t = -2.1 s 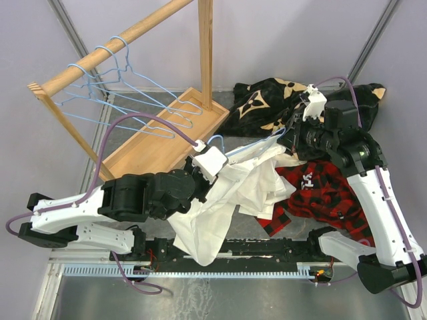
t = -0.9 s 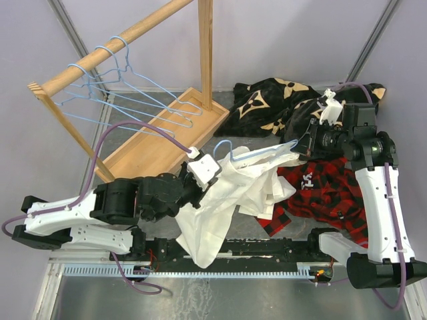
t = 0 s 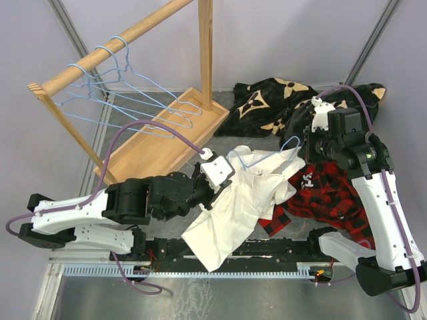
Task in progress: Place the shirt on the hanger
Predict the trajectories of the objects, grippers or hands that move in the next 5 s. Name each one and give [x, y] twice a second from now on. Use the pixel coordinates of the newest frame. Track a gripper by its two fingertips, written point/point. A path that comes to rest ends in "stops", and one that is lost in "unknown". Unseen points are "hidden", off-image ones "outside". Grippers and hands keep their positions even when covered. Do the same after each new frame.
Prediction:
white collared shirt: [239, 199] [238, 199] [238, 199] [237, 199] [236, 199] [236, 199] [236, 198] [235, 196] [233, 194] [231, 192] [231, 191]
robot's left gripper: [230, 178]/[232, 181] [216, 166]/[225, 170] [233, 158]/[244, 158] [238, 149]/[245, 146] [238, 154]/[247, 151] [236, 155]/[245, 151] [235, 154]/[245, 150] [236, 160]/[246, 156] [243, 160]/[248, 158] [243, 152]/[243, 152] [229, 140]/[229, 140]
robot's right gripper: [299, 153]/[299, 153] [299, 159]/[299, 159] [297, 160]/[297, 160] [294, 158]/[294, 158] [293, 158]/[293, 158] [293, 158]/[293, 158] [293, 158]/[293, 158] [292, 159]/[292, 159] [292, 159]/[292, 159] [293, 160]/[293, 160] [298, 161]/[298, 161]

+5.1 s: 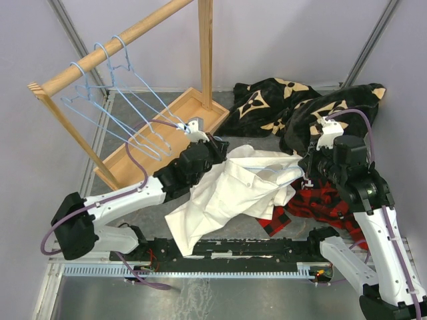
white collared shirt: [231, 191] [231, 191] [232, 191] [230, 192] [230, 192] [231, 191] [232, 191] [232, 192] [235, 189] [247, 179] [251, 185]
blue wire hanger: [256, 171] [255, 171] [257, 174] [249, 178] [242, 181] [240, 183] [239, 185] [239, 186] [244, 182] [266, 168] [277, 176]
blue wire hanger: [125, 104] [111, 112] [118, 109] stops
blue wire hanger: [142, 89] [143, 91] [140, 93] [135, 93] [135, 94] [138, 93] [141, 92] [140, 92] stops
robot's left gripper: [227, 142]/[227, 142] [217, 144]/[217, 144] [220, 153]/[220, 153] [226, 157]/[226, 157] [228, 157]/[229, 157] [230, 158]/[230, 158] [227, 161]/[227, 161] [229, 163]/[230, 163] [234, 163]/[234, 163] [234, 167]/[250, 180] [218, 158]/[235, 180]
robot's right gripper: [300, 162]/[300, 162] [301, 165]/[301, 165] [305, 165]/[305, 165] [287, 165]/[287, 165] [254, 209]/[255, 208] [267, 188]/[282, 175] [276, 185]/[295, 172] [253, 204]/[264, 186] [249, 196]/[249, 196] [278, 175]/[278, 175] [294, 183]/[294, 183]

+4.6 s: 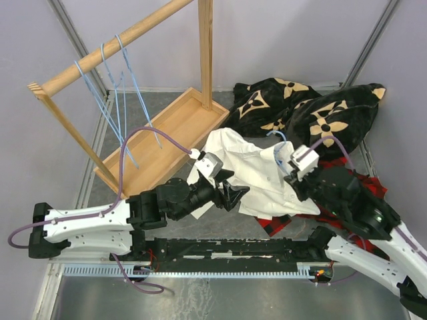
white collared shirt: [251, 177] [252, 187] [259, 196] [257, 198] [248, 196] [247, 193] [248, 191] [248, 190] [253, 179] [262, 162] [267, 158]
blue wire hanger: [274, 166] [277, 178] [273, 189] [270, 191] [259, 181] [255, 170] [254, 162] [257, 160] [271, 145] [288, 125] [297, 120]
robot's left gripper: [235, 172]/[250, 187] [211, 153]/[229, 178] [233, 178]/[242, 207] [238, 198]/[238, 199] [230, 191]/[230, 191] [225, 174]/[225, 175] [227, 172]/[227, 172] [229, 171]/[229, 171] [202, 146]/[224, 166] [199, 154]/[222, 171] [195, 158]/[215, 168]
robot's right gripper: [285, 176]/[285, 176] [289, 189]/[289, 189] [282, 203]/[282, 203] [282, 206]/[282, 206] [289, 189]/[299, 173] [267, 151]/[280, 141] [247, 139]/[258, 133] [245, 138]/[246, 138] [262, 116]/[262, 116] [285, 88]/[285, 88] [292, 86]/[292, 86]

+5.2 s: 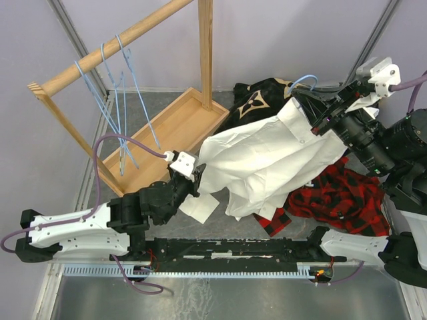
white collared shirt: [268, 159] [266, 163] [268, 164] [285, 154] [278, 157] [270, 161] [266, 163] [263, 166] [262, 167] [264, 161] [270, 143]
blue wire hanger: [301, 121] [312, 126] [311, 126] [322, 115] [308, 118] [294, 121] [287, 124] [289, 129] [285, 132] [287, 121] [305, 95]
robot's left gripper: [204, 163]/[206, 164] [185, 165]/[185, 165] [175, 165]/[179, 166] [181, 156]/[197, 161] [243, 156]/[255, 172] [287, 149]/[298, 168] [301, 142]/[314, 161] [314, 146]/[320, 154] [307, 155]/[307, 155] [293, 159]/[293, 159] [267, 157]/[278, 177]
robot's right gripper: [297, 86]/[297, 86] [310, 93]/[310, 93] [313, 95]/[313, 95] [321, 78]/[321, 78] [280, 83]/[280, 83] [280, 87]/[280, 87] [284, 90]/[284, 90] [283, 96]/[283, 96] [285, 101]/[285, 101] [286, 90]/[286, 90] [310, 55]/[310, 55]

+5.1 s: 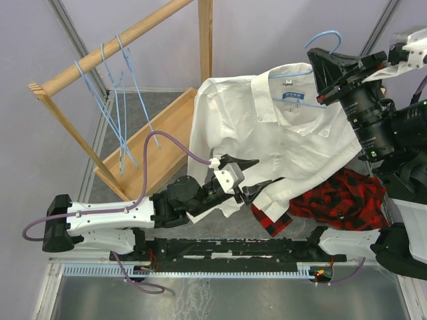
white collared shirt: [271, 139] [275, 126] [282, 121] [271, 131] [269, 135] [269, 138] [270, 140] [269, 143] stops
blue wire hanger: [309, 89] [321, 74] [330, 67] [306, 82] [304, 87] [307, 92] [310, 93] [309, 96] [299, 98] [294, 97] [293, 97]
robot's left gripper: [260, 161]/[272, 180] [211, 171]/[229, 182] [209, 169]/[230, 178] [260, 132]/[284, 153] [270, 130]/[295, 150] [276, 135]/[297, 151] [284, 134]/[292, 140] [290, 142]/[290, 142] [265, 159]/[265, 159] [243, 159]/[243, 159] [250, 147]/[266, 169]
robot's right gripper: [315, 48]/[315, 48] [332, 29]/[332, 29] [341, 21]/[341, 21] [310, 41]/[310, 41] [311, 46]/[311, 46] [313, 51]/[313, 51] [315, 54]/[315, 54] [315, 56]/[315, 56] [300, 58]/[300, 58] [306, 56]/[306, 56] [296, 58]/[296, 58]

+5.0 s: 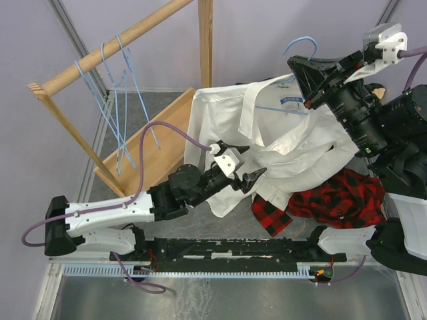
white collared shirt: [268, 143] [277, 174] [271, 186] [267, 186] [264, 188] [255, 190] [253, 192] [253, 192] [254, 190] [258, 187] [260, 185]
blue wire hanger: [292, 95] [300, 143] [278, 172] [272, 175] [262, 175] [240, 187] [233, 193] [235, 192] [250, 178] [272, 167] [272, 163]
robot's left gripper: [250, 147]/[267, 168] [226, 157]/[238, 180] [242, 134]/[257, 162] [263, 147]/[268, 158] [262, 157]/[262, 157] [233, 175]/[233, 176] [225, 180]/[225, 181] [227, 182]/[228, 184] [214, 153]/[225, 182] [224, 157]/[241, 180] [217, 182]/[235, 201]
robot's right gripper: [295, 56]/[295, 56] [296, 116]/[296, 116] [262, 152]/[262, 152] [256, 156]/[256, 156] [259, 168]/[265, 154] [284, 200]/[290, 177] [266, 208]/[268, 186] [261, 196]/[261, 196] [280, 194]/[280, 194] [295, 190]/[295, 190] [285, 191]/[285, 191]

